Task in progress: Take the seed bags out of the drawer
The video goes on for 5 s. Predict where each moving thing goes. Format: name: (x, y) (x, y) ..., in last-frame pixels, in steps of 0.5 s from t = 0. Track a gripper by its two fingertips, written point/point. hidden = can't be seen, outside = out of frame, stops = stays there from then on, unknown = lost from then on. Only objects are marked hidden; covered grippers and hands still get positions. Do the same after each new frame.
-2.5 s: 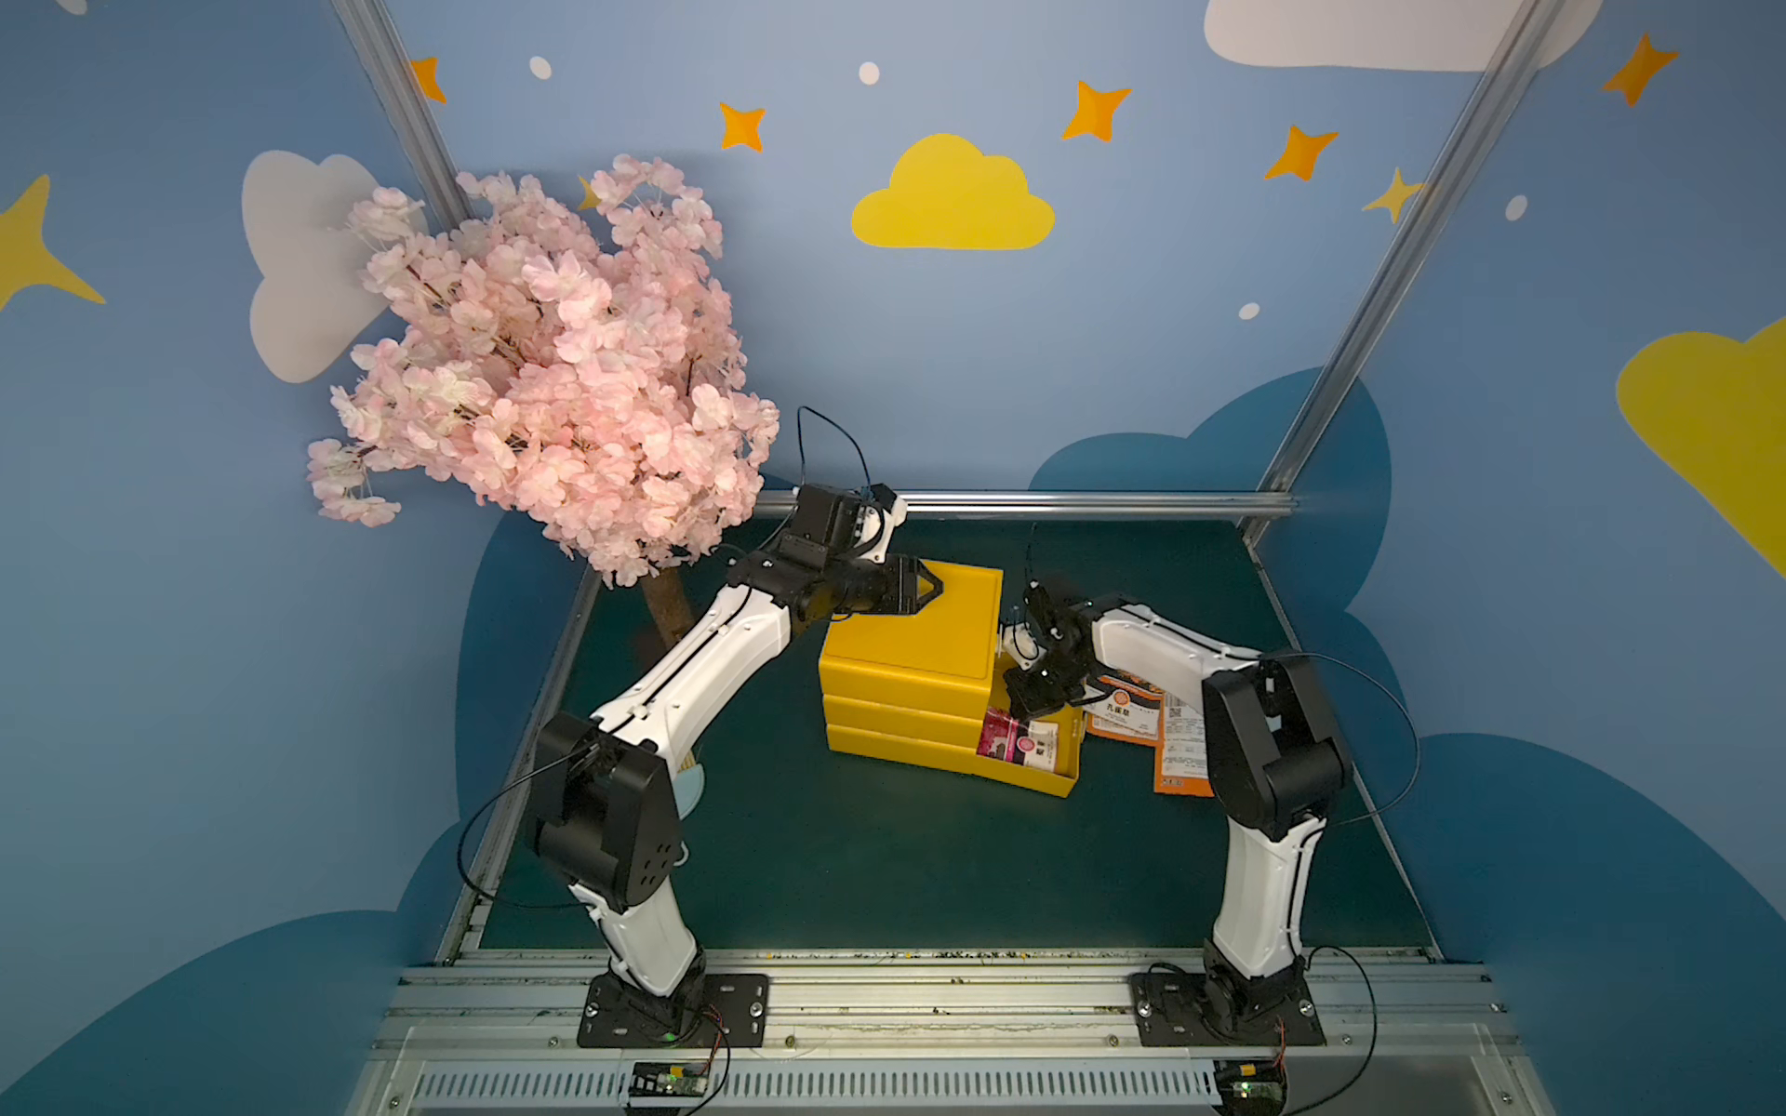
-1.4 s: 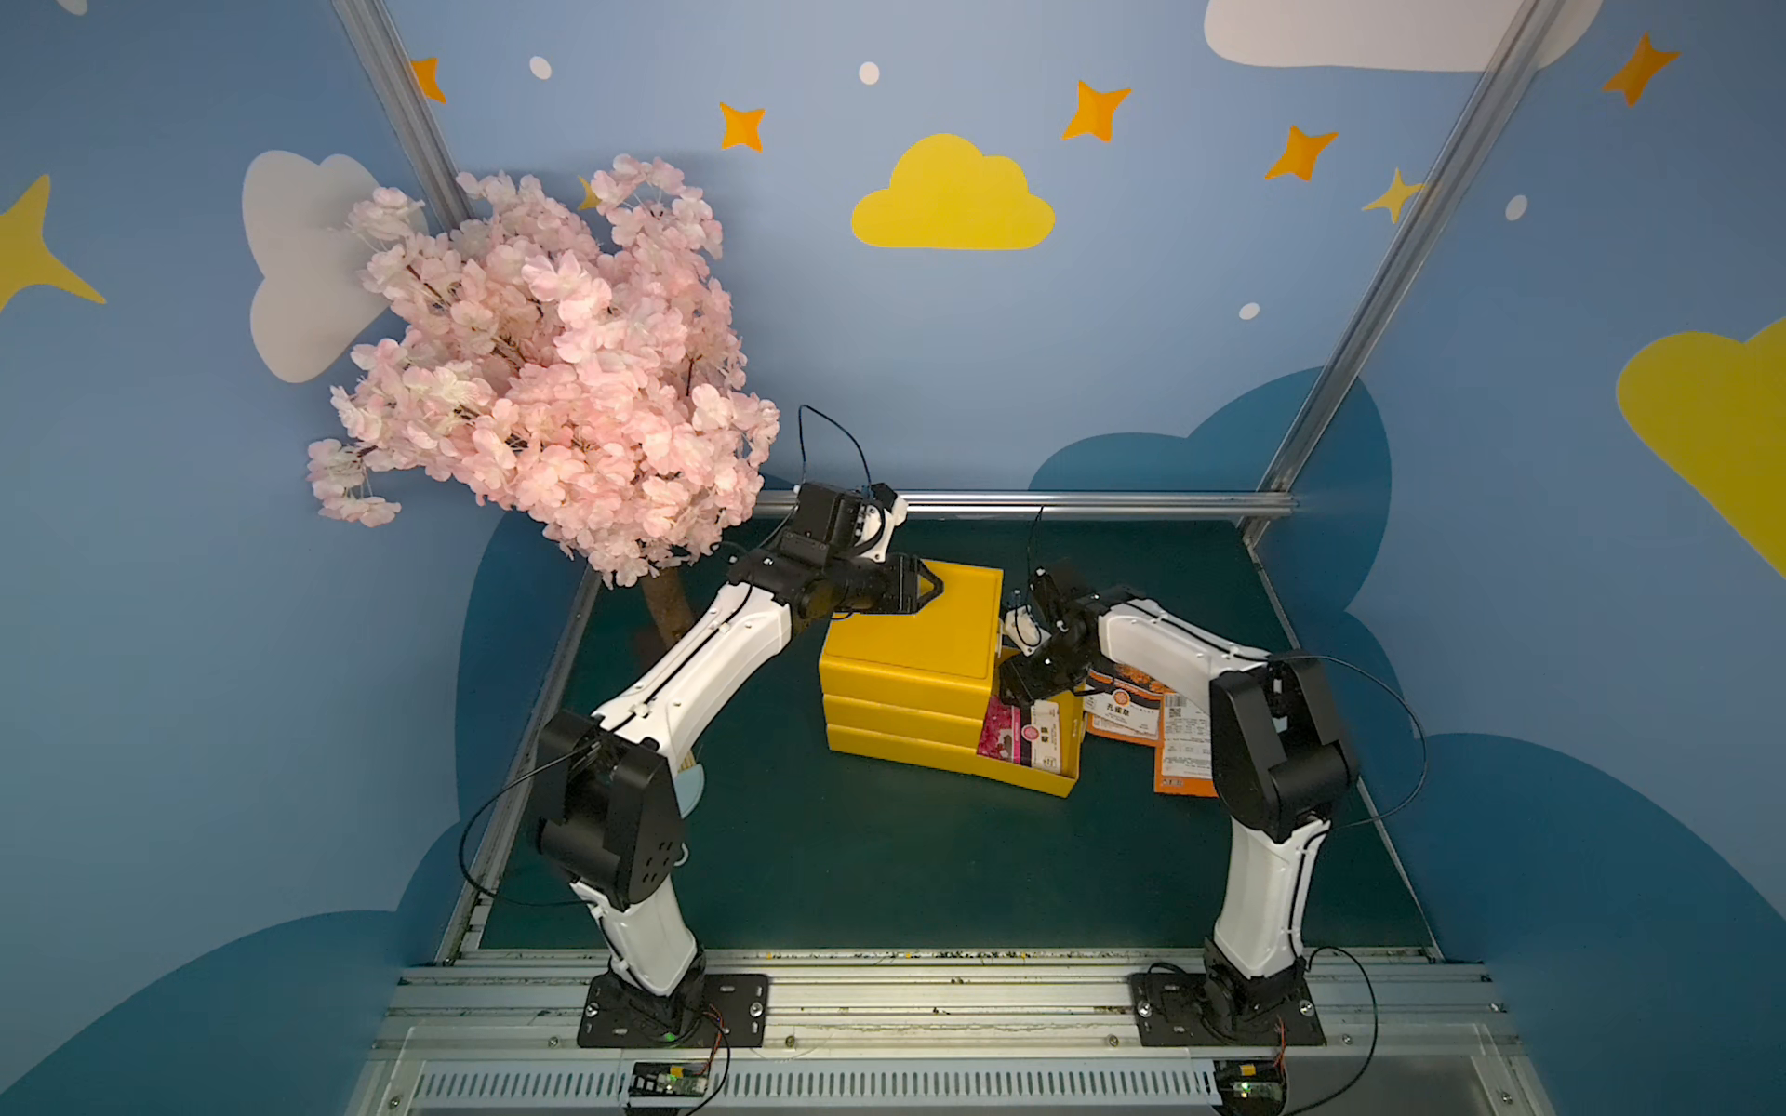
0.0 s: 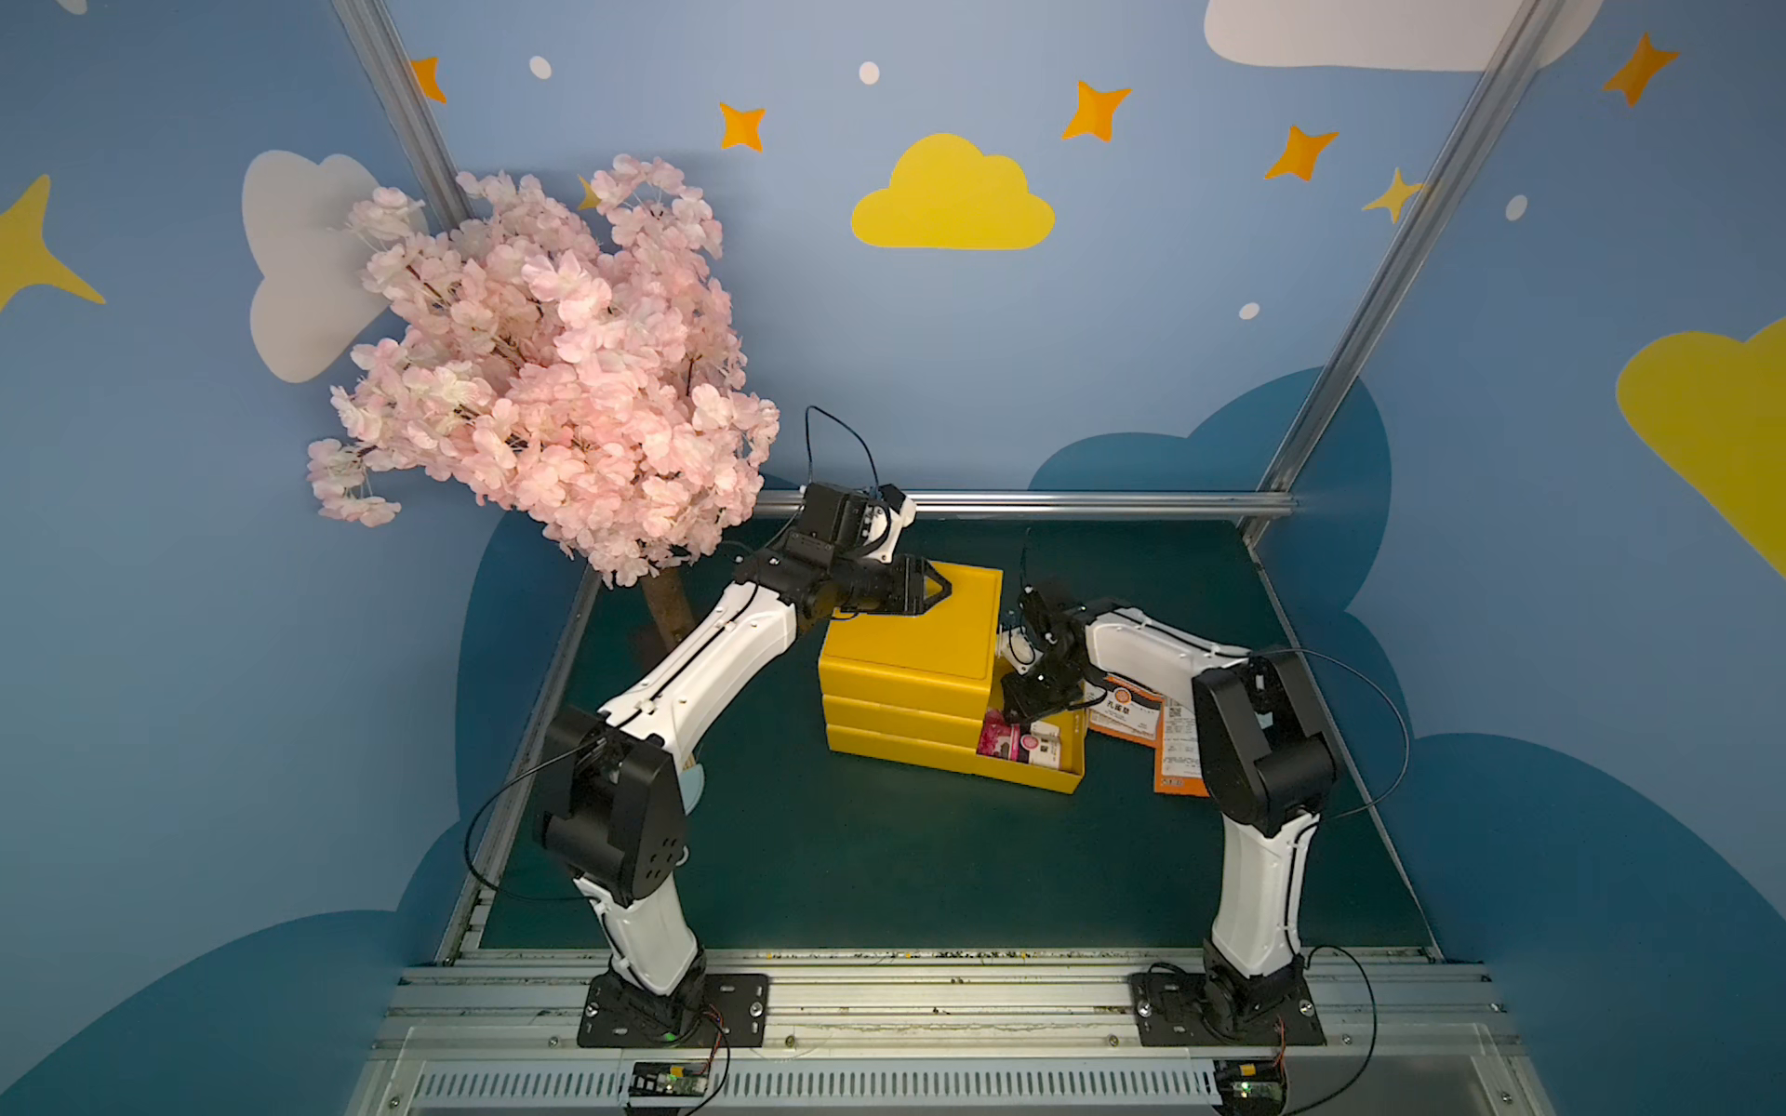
right gripper: (1010, 728)/(1005, 714) (1013, 725)/(1007, 711) (1016, 723)/(1010, 709) (1021, 711)/(1016, 697) (1046, 706)/(1041, 692) (1013, 728)/(1005, 714) (1006, 705)/(998, 691) (1005, 705)/(996, 691) (1007, 730)/(996, 716) stops

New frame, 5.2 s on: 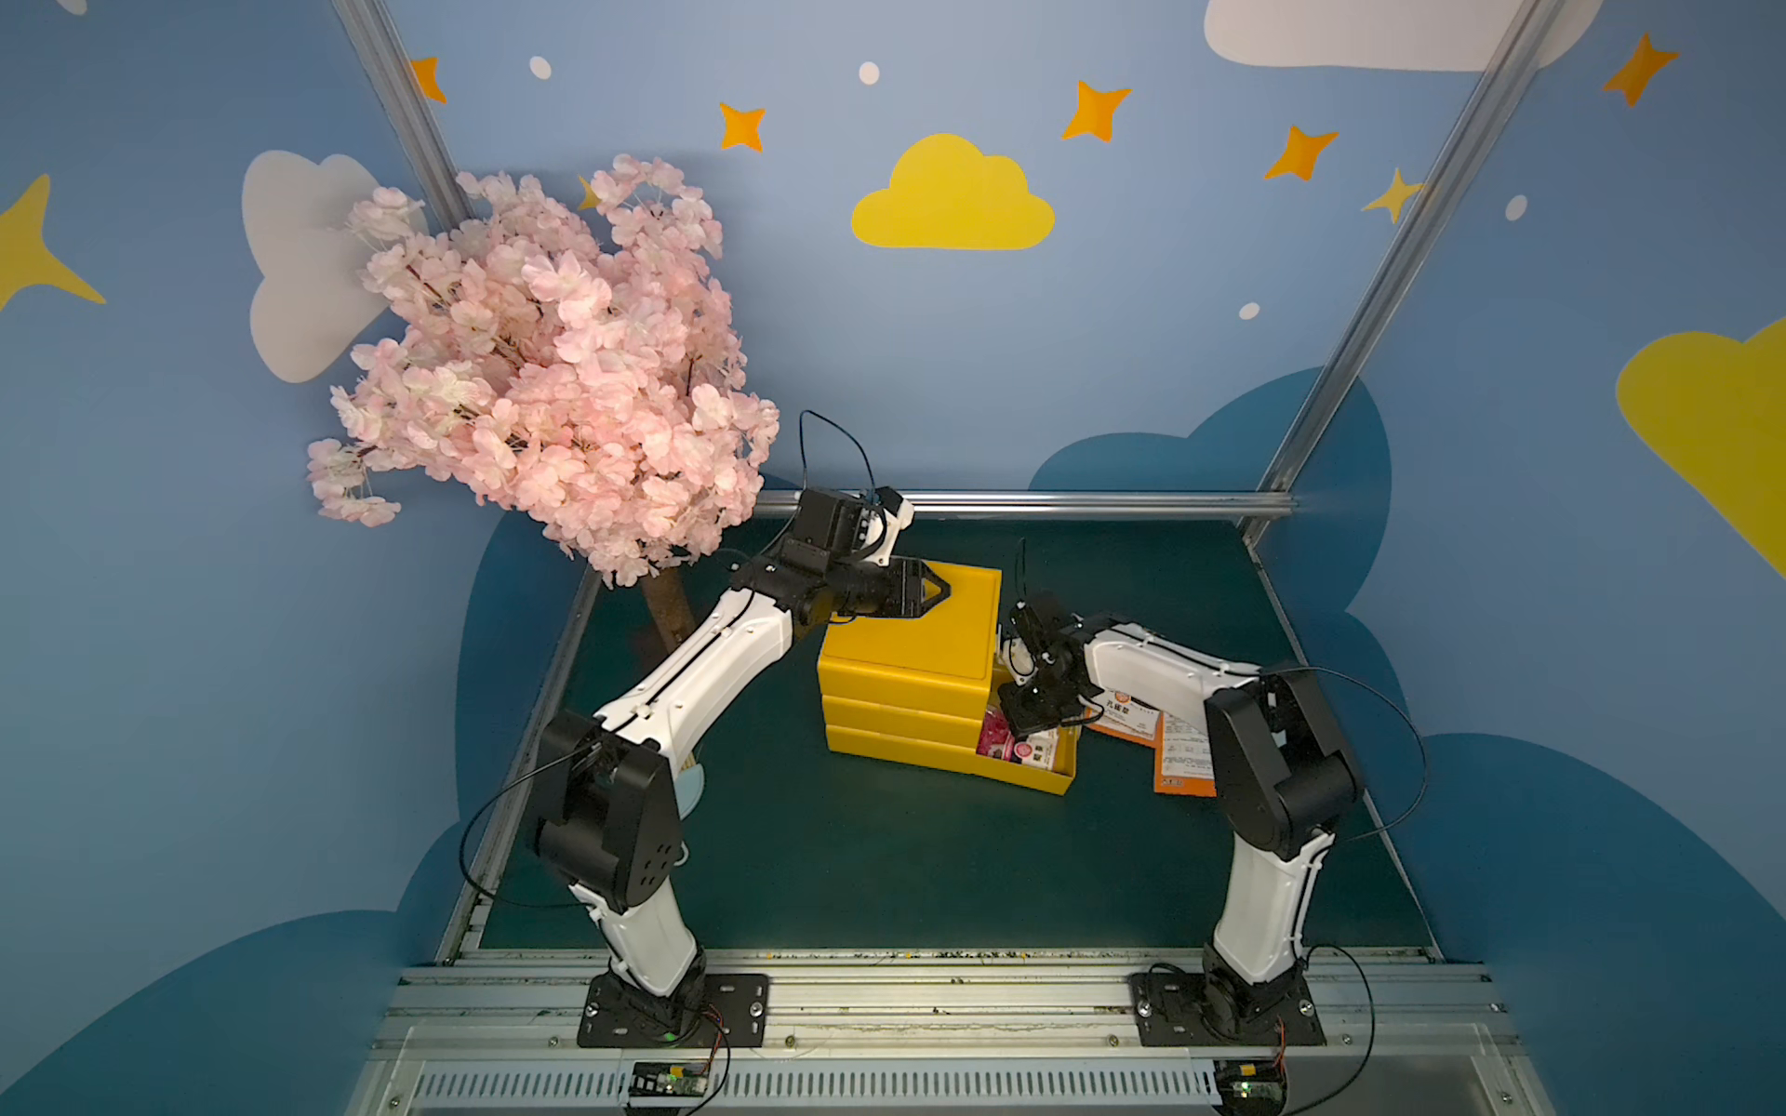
pink flower seed bag: (1010, 734) (1019, 731) (1030, 703) (1067, 684) (1151, 665) (1164, 670) (1139, 689) stops
yellow drawer: (1002, 717) (1005, 717) (1005, 717) (1005, 717) (1005, 717) (1005, 717) (1005, 717) (1001, 716) (991, 714) (949, 706) (915, 700)
right gripper: (1019, 739)/(1007, 728) (1027, 717)/(1019, 711) (1035, 675)/(1027, 670) (1084, 668)/(1076, 663) (1182, 664)/(1174, 653) (1212, 680)/(1201, 658) (1180, 701)/(1167, 673) (1114, 705)/(1106, 688) (1080, 709)/(1074, 697) (1032, 692)/(1030, 684) (996, 678)/(996, 670)

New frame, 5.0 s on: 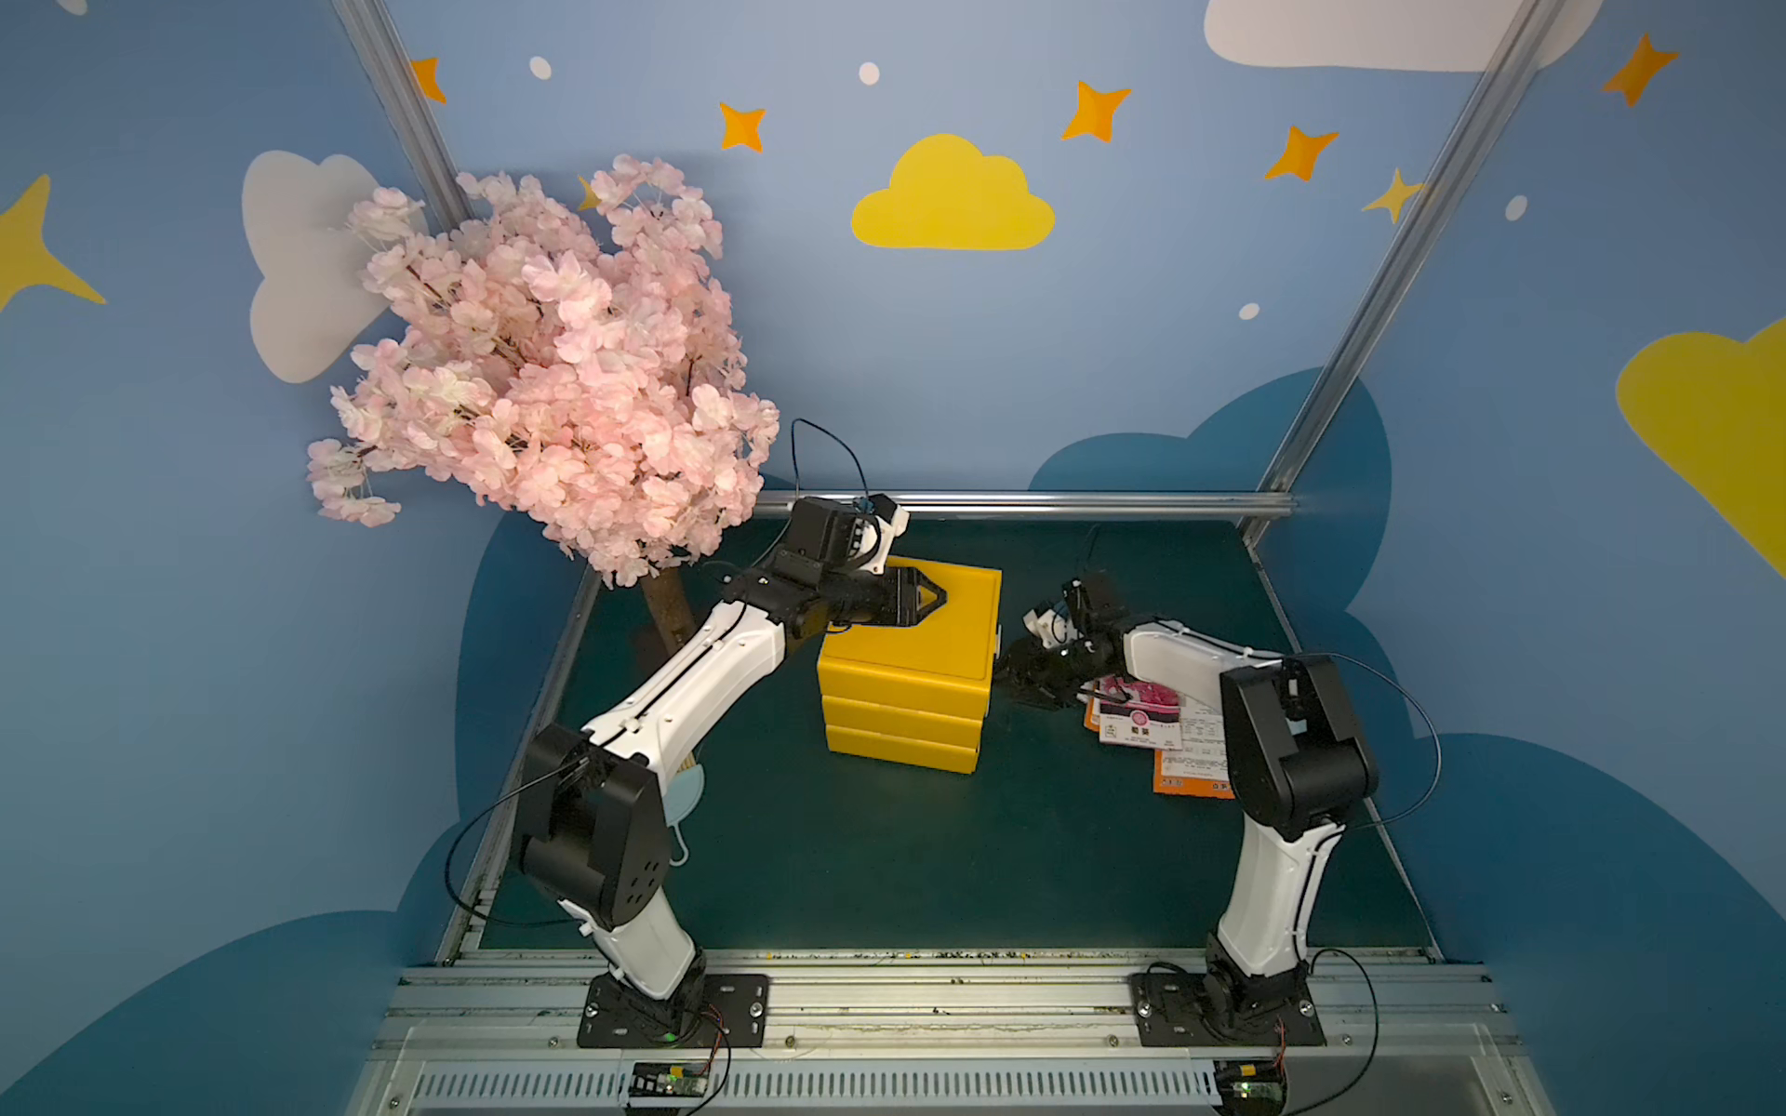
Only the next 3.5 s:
left gripper: (946, 600)/(946, 594) (946, 602)/(946, 597) (924, 633)/(924, 625) (845, 715)/(845, 688) (791, 716)/(791, 684) (743, 698)/(743, 663) (747, 709)/(746, 677) (762, 725)/(759, 697)
right gripper: (996, 678)/(996, 670) (999, 685)/(999, 677) (1063, 674)/(1059, 660) (1126, 687)/(1114, 649) (1137, 700)/(1130, 661) (1136, 714)/(1137, 677) stops

